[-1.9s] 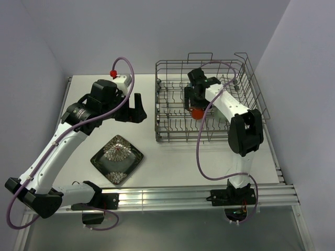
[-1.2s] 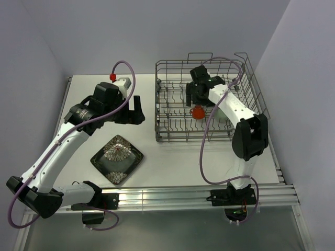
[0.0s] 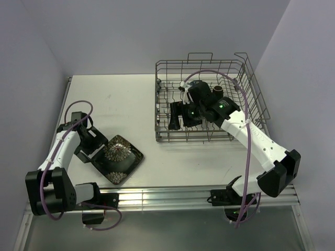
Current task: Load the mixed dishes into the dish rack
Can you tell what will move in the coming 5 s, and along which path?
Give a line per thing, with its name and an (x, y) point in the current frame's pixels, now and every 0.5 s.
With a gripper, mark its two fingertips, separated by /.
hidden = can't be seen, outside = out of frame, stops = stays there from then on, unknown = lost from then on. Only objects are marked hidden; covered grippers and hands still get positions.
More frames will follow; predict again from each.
black square floral plate: (117, 159) (117, 159) (120, 158) (126, 155) (135, 152) (139, 150) (140, 150) (141, 158) (140, 160) (140, 163) (138, 166)
robot's left gripper: (92, 161)/(106, 147) (96, 172)/(107, 156) (98, 168)/(108, 153) (107, 158)/(113, 147) (116, 154)/(119, 147) (121, 153)/(122, 149) (125, 155)/(125, 155) (122, 160)/(122, 160) (122, 162)/(122, 162) (122, 165)/(122, 165) (121, 169)/(121, 169)
robot's right gripper: (169, 128)/(184, 125) (171, 128)/(184, 124) (172, 129)/(186, 125) (167, 138)/(179, 135) (166, 148)/(175, 148) (171, 151)/(178, 156) (171, 149)/(179, 155) (166, 151)/(174, 158) (159, 166)/(167, 177) (148, 173)/(154, 185) (146, 169)/(147, 173)

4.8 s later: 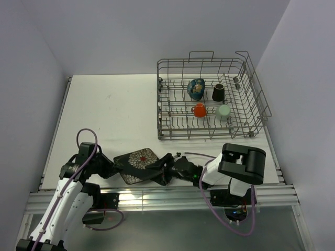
black square floral plate: (138, 166) (139, 167) (147, 175) (134, 169) (135, 141) (168, 91) (181, 80) (190, 95) (192, 103) (188, 106) (186, 107)
robot's left gripper: (121, 169)/(121, 169) (121, 173)/(124, 168) (109, 164)/(120, 148) (94, 139)/(106, 123) (80, 121)/(90, 105) (106, 132)/(117, 117) (110, 136)/(121, 122) (113, 138)/(124, 125) stops
robot's right gripper: (146, 167)/(149, 176) (148, 173)/(148, 174) (156, 179)/(157, 181) (146, 170)/(148, 170) (148, 141)/(150, 141) (180, 93)/(183, 94) (191, 80)/(193, 80) (198, 90)/(200, 90) (199, 98)/(201, 98) (193, 101)/(195, 101) (189, 102)/(191, 102)

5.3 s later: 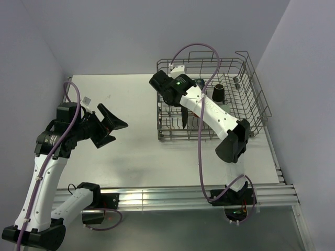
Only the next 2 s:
robot's right gripper: (185, 101)/(187, 101) (185, 103)/(186, 103) (178, 113)/(189, 111) (174, 115)/(188, 112) (177, 104)/(197, 103)

